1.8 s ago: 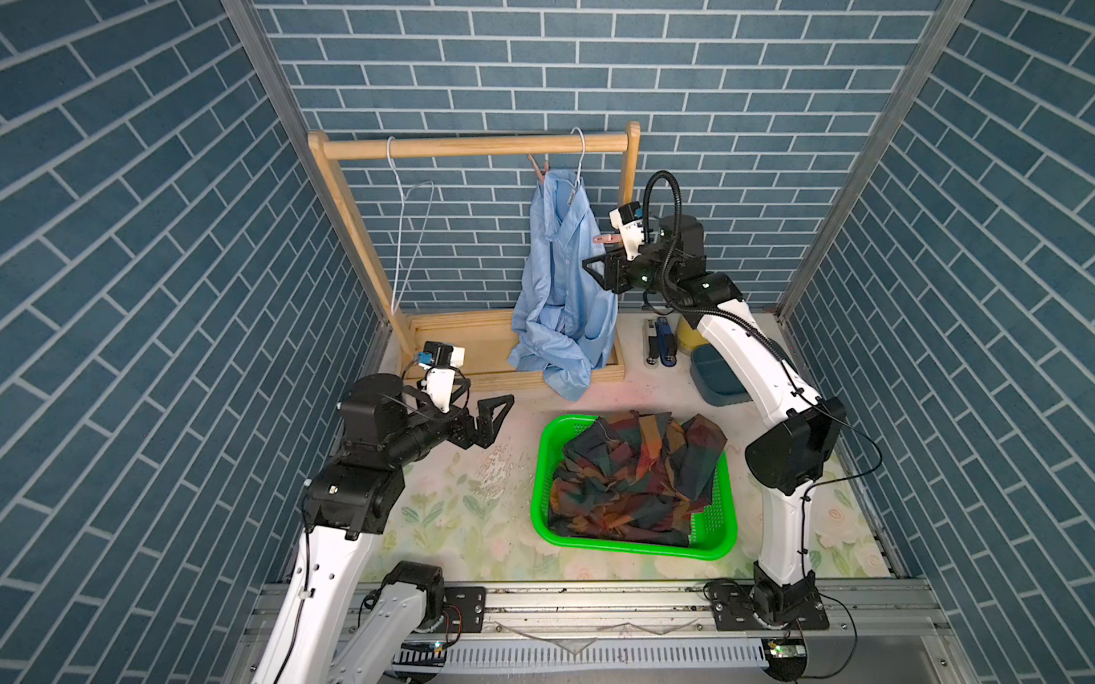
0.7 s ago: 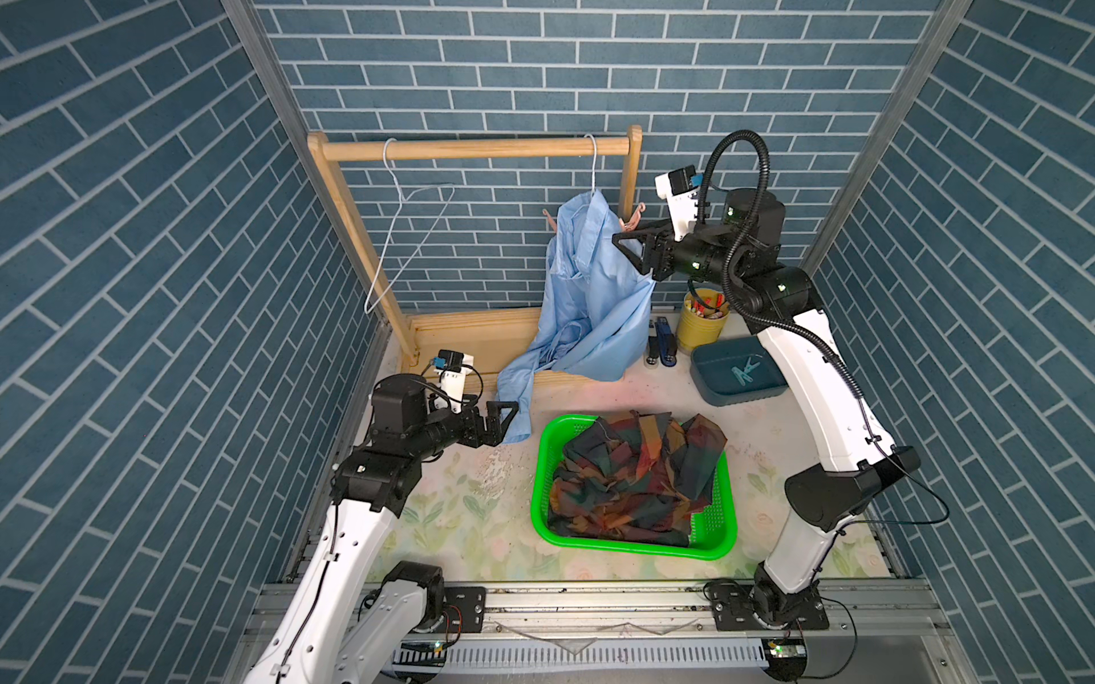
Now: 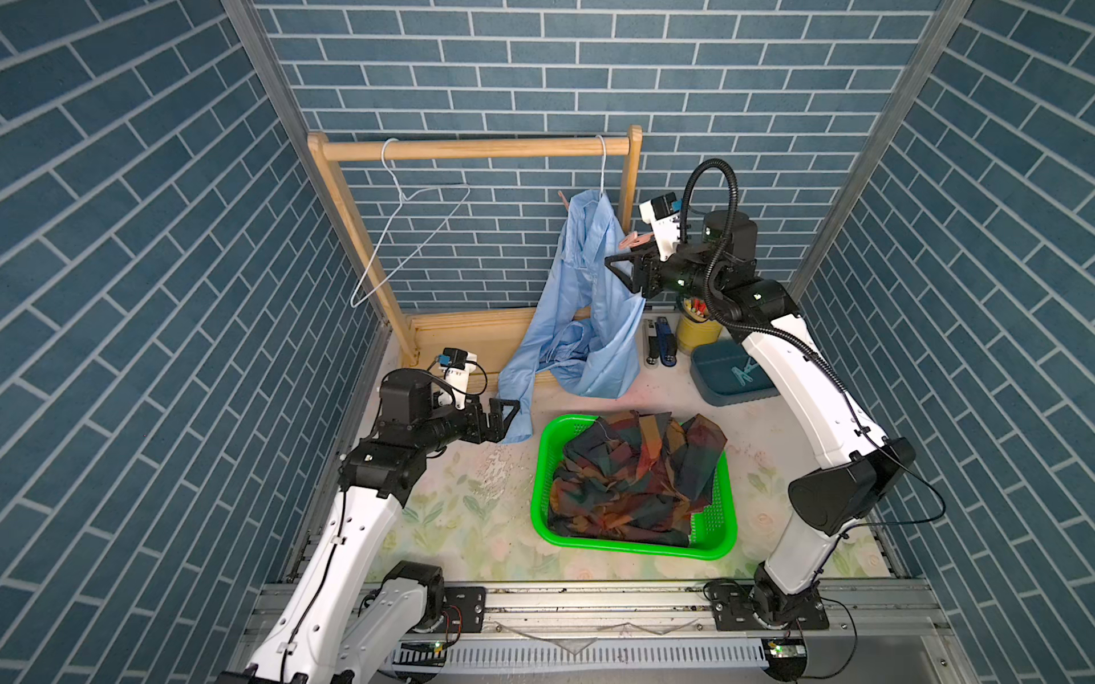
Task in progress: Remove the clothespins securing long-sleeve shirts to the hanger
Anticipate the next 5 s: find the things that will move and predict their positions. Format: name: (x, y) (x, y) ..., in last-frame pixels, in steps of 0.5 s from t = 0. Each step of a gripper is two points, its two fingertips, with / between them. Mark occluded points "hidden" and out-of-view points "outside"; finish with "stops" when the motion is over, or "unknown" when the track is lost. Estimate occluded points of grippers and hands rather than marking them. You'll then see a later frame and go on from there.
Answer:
light blue long-sleeve shirt: (582, 316) (578, 315) (575, 316) (578, 313) (582, 310) (582, 304) (586, 294) (595, 278) (618, 278) (631, 279) (654, 256)
white wire hanger: (600, 221) (599, 221) (597, 221) (597, 221) (597, 221) (592, 219) (598, 205) (607, 186) (628, 183) (643, 186) (665, 142)
pink clothespin: (637, 241) (631, 243) (628, 245) (634, 243) (640, 241) (641, 237) (651, 226) (673, 212) (709, 214) (734, 223) (777, 200)
pink clothespin: (563, 200) (565, 192) (566, 188) (561, 190) (556, 192) (538, 201) (544, 187) (547, 166) (558, 163) (557, 150) (563, 97)
robot's left gripper: (480, 398)/(518, 405) (480, 396)/(519, 403) (480, 396)/(519, 402) (480, 396)/(519, 402) (479, 395)/(518, 402) (479, 397)/(518, 403) (479, 398)/(518, 404) (472, 391)/(513, 396) (460, 366)/(503, 362) (462, 339)/(504, 327) (507, 285)/(545, 274)
robot's right gripper: (605, 262)/(620, 253) (600, 271)/(627, 256) (605, 281)/(632, 269) (628, 279)/(644, 273) (630, 278)/(636, 277) (635, 277)/(636, 277) (641, 256)/(642, 256) (668, 254)/(669, 254) (698, 265)/(700, 264) (719, 274)/(721, 273) (761, 261)/(762, 260)

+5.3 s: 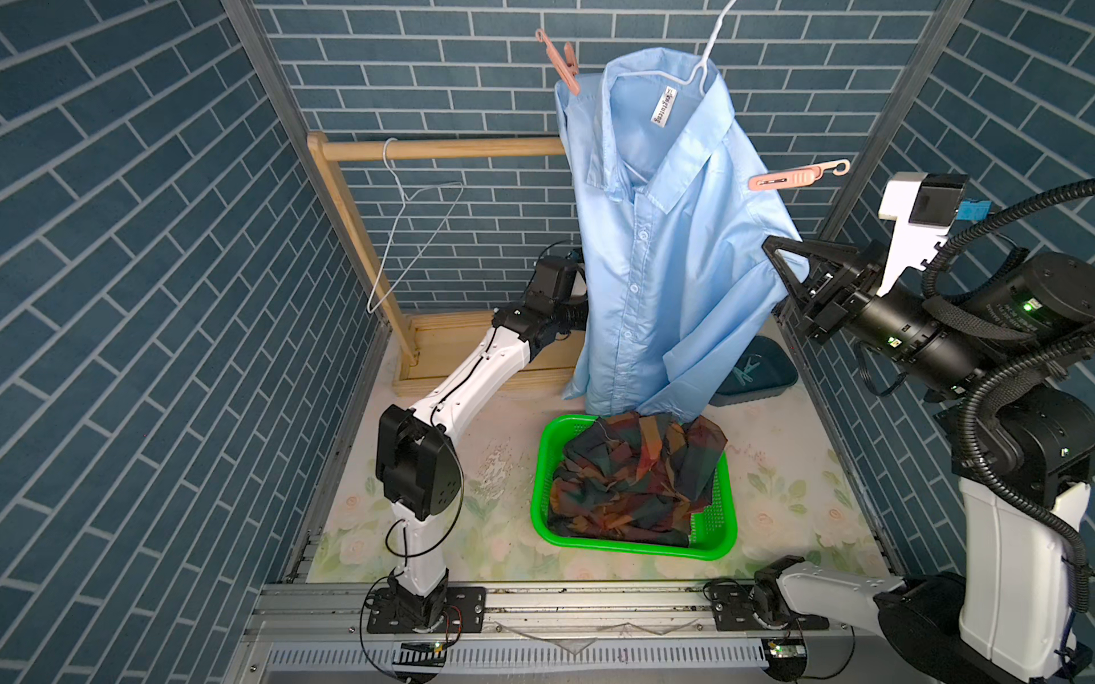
light blue long-sleeve shirt: (664, 239) (646, 187) (648, 184) (656, 189) (641, 200) (629, 307) (634, 379) (657, 427) (657, 439) (652, 436) (646, 434)
white wire hanger: (674, 116) (643, 62) (633, 49) (627, 52) (603, 71) (591, 204) (606, 299) (650, 359) (657, 371) (652, 366) (643, 363)
pink clothespin: (794, 176) (786, 118) (782, 105) (778, 106) (766, 123) (710, 244) (703, 328) (739, 395) (743, 405) (734, 398) (724, 394)
pink clothespin: (559, 62) (519, 4) (510, 2) (502, 3) (456, 8) (467, 158) (505, 254) (573, 311) (592, 325) (587, 323) (577, 322)
robot's left gripper: (590, 305)/(628, 307) (603, 299)/(637, 307) (618, 305)/(657, 311) (678, 368)/(708, 386) (677, 378)/(704, 407) (672, 430)/(701, 462) (630, 461)/(663, 488) (598, 468)/(633, 493) (579, 483)/(610, 520) (653, 513)/(681, 568) (635, 475)/(673, 508)
robot's right gripper: (766, 241)/(768, 239) (747, 193)/(748, 192) (748, 185)/(749, 183) (746, 178)/(747, 176) (736, 205)/(736, 204) (693, 302)/(694, 301) (691, 373)/(692, 372) (728, 435)/(729, 434) (733, 445)/(734, 444) (725, 437)/(726, 436) (717, 429)/(718, 428)

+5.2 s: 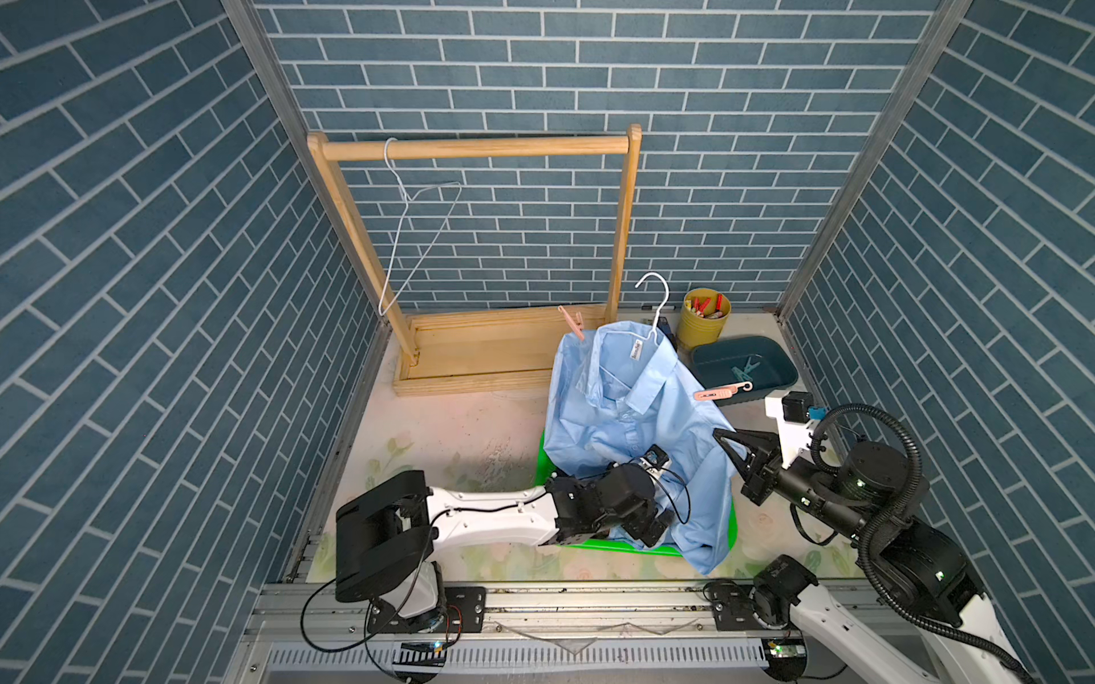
light blue long-sleeve shirt: (643, 433) (652, 441) (640, 450) (637, 450) (634, 451) (631, 448) (631, 452) (645, 474) stops
white wire hanger: (640, 363) (635, 364) (626, 377) (625, 378) (617, 380) (615, 381) (615, 391) (624, 432) (632, 442) (636, 449) (639, 454)
pink clothespin: (720, 392) (720, 395) (715, 406) (715, 407) (706, 401) (696, 382) (690, 376) (702, 417) (708, 427) stops
pink clothespin: (573, 321) (568, 325) (552, 334) (547, 345) hidden hidden (515, 392) hidden hidden (556, 457) (558, 462)
robot's left gripper: (634, 479)/(671, 514) (597, 400)/(630, 452) (558, 307)/(580, 347) (583, 342)/(587, 374) (601, 352)/(601, 366) (598, 374)/(599, 376) (591, 369)/(592, 372) (609, 422)/(610, 425) (624, 434)/(625, 437) (632, 444)/(632, 447) (634, 442)/(634, 445)
robot's right gripper: (713, 431)/(714, 430) (713, 435)/(714, 434) (712, 445)/(713, 444) (711, 445)/(712, 444) (707, 446)/(708, 444) (705, 438)/(710, 431) (725, 424)/(764, 398) (737, 401)/(781, 397) (703, 398)/(747, 410) (703, 412)/(732, 443) (711, 404)/(731, 432)

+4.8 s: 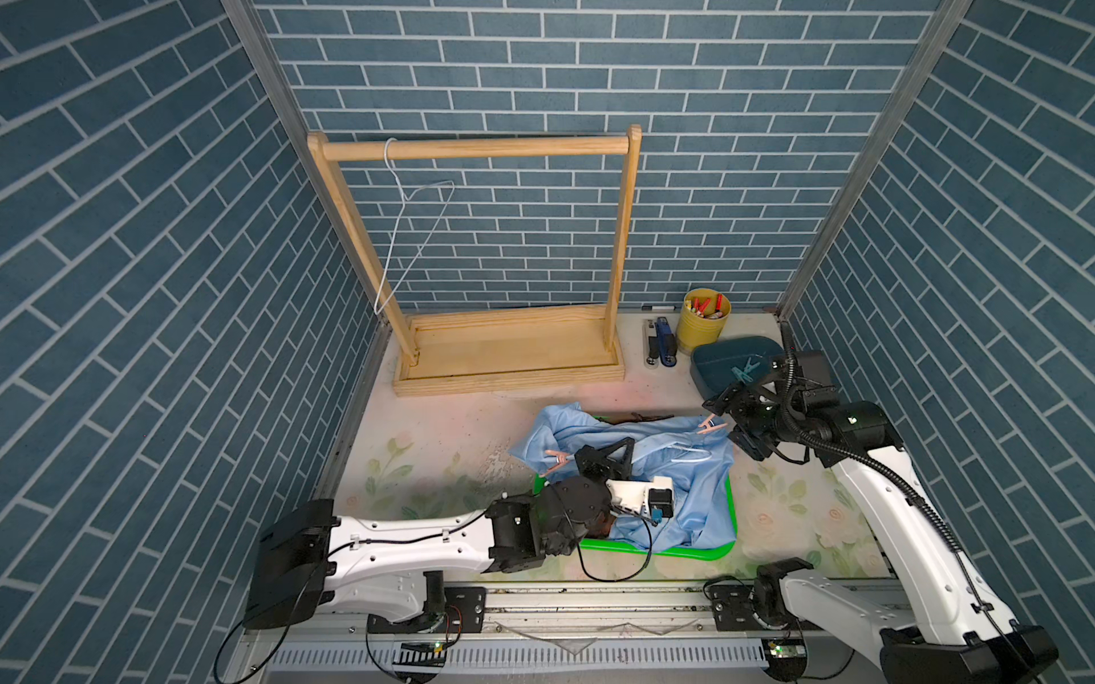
pink clothespin: (558, 460) (559, 464) (560, 468) (563, 473) (567, 477) stops
robot's left gripper: (632, 440)/(632, 443) (637, 445)/(637, 447) (638, 447)/(638, 449) (638, 448)/(639, 451) (641, 453)/(641, 455) (645, 457)/(645, 459) (647, 460)/(647, 462) (646, 457)/(646, 459) stops
robot's right gripper: (706, 404)/(729, 434) (711, 406)/(728, 430) (711, 412)/(723, 429) (714, 416)/(722, 427) (716, 412)/(733, 433) (710, 419)/(730, 442) (709, 427)/(729, 449) (709, 431)/(731, 456) (705, 431)/(724, 454) (708, 424)/(723, 444) (710, 426)/(721, 440)

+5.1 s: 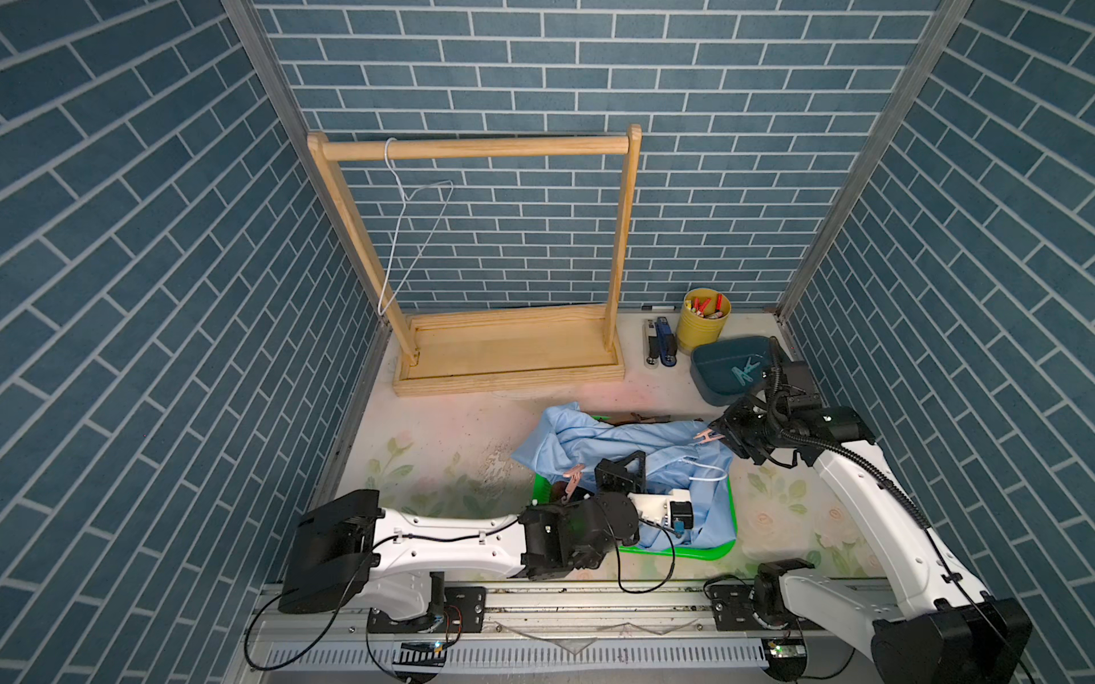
pink clothespin: (707, 436) (708, 436) (713, 436) (742, 414) (737, 367) (732, 356) (725, 364) stops
pink clothespin: (573, 481) (573, 481) (573, 481) (573, 481) (570, 483) (570, 485) (570, 486) (568, 484) hidden hidden (549, 436)
robot's left gripper: (641, 453)/(641, 455) (641, 453)/(641, 456) (642, 454)/(643, 457) (642, 455)/(643, 457) (643, 459)/(644, 462) (644, 465)/(645, 468) (645, 466)/(645, 469) (644, 466)/(645, 469) (627, 449)/(628, 452) (635, 449)/(635, 452) (620, 441)/(621, 443)
robot's right gripper: (711, 425)/(720, 437) (711, 425)/(718, 433) (717, 427)/(723, 434) (750, 407)/(754, 413) (744, 358)/(747, 363) (740, 344)/(744, 348) (722, 349)/(735, 368) (723, 355)/(739, 378) (729, 407)/(756, 425) (710, 441)/(734, 441) (675, 446)/(697, 436)

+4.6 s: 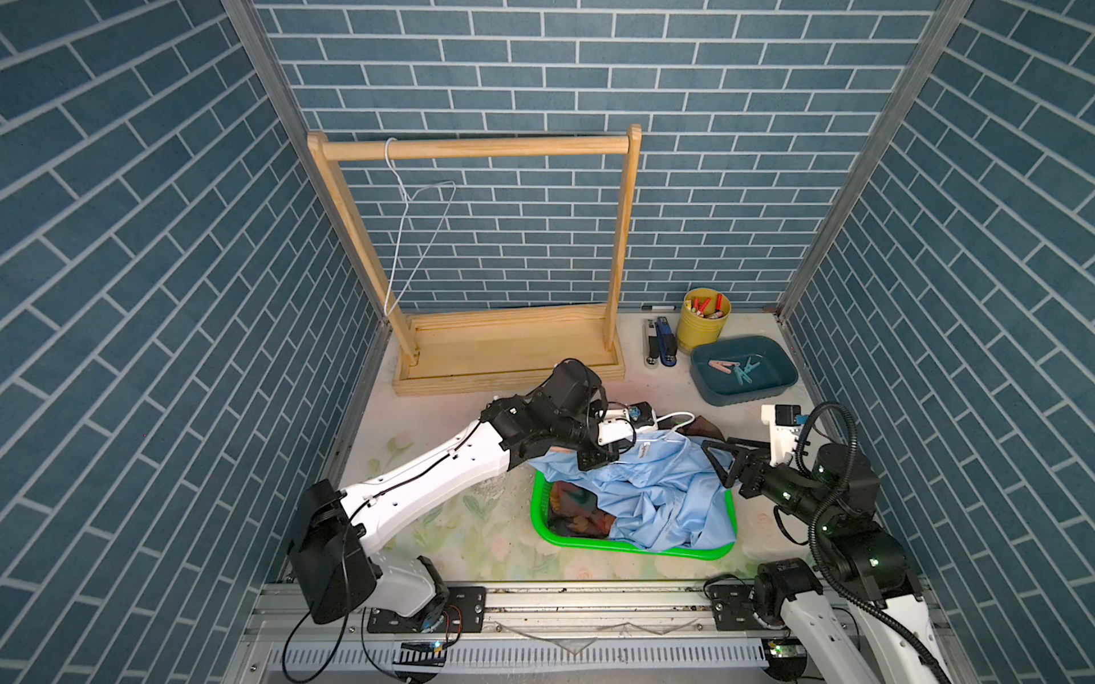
pink clothespin: hidden (549, 436) (545, 436) (546, 429) (554, 421) hidden (574, 397) (567, 401) stops
robot's left gripper: (631, 444)/(632, 447) (620, 442)/(620, 445) (613, 441)/(614, 443) (612, 437)/(612, 439) (627, 424)/(627, 427) (611, 374)/(618, 391) (551, 352)/(564, 368) (554, 377)/(559, 397) (567, 397)/(567, 418) stops
robot's right gripper: (703, 444)/(726, 441) (670, 443)/(691, 433) (644, 445)/(661, 433) (642, 442)/(648, 437) (661, 436)/(663, 435) (668, 431)/(670, 429) (667, 437)/(669, 436) stops

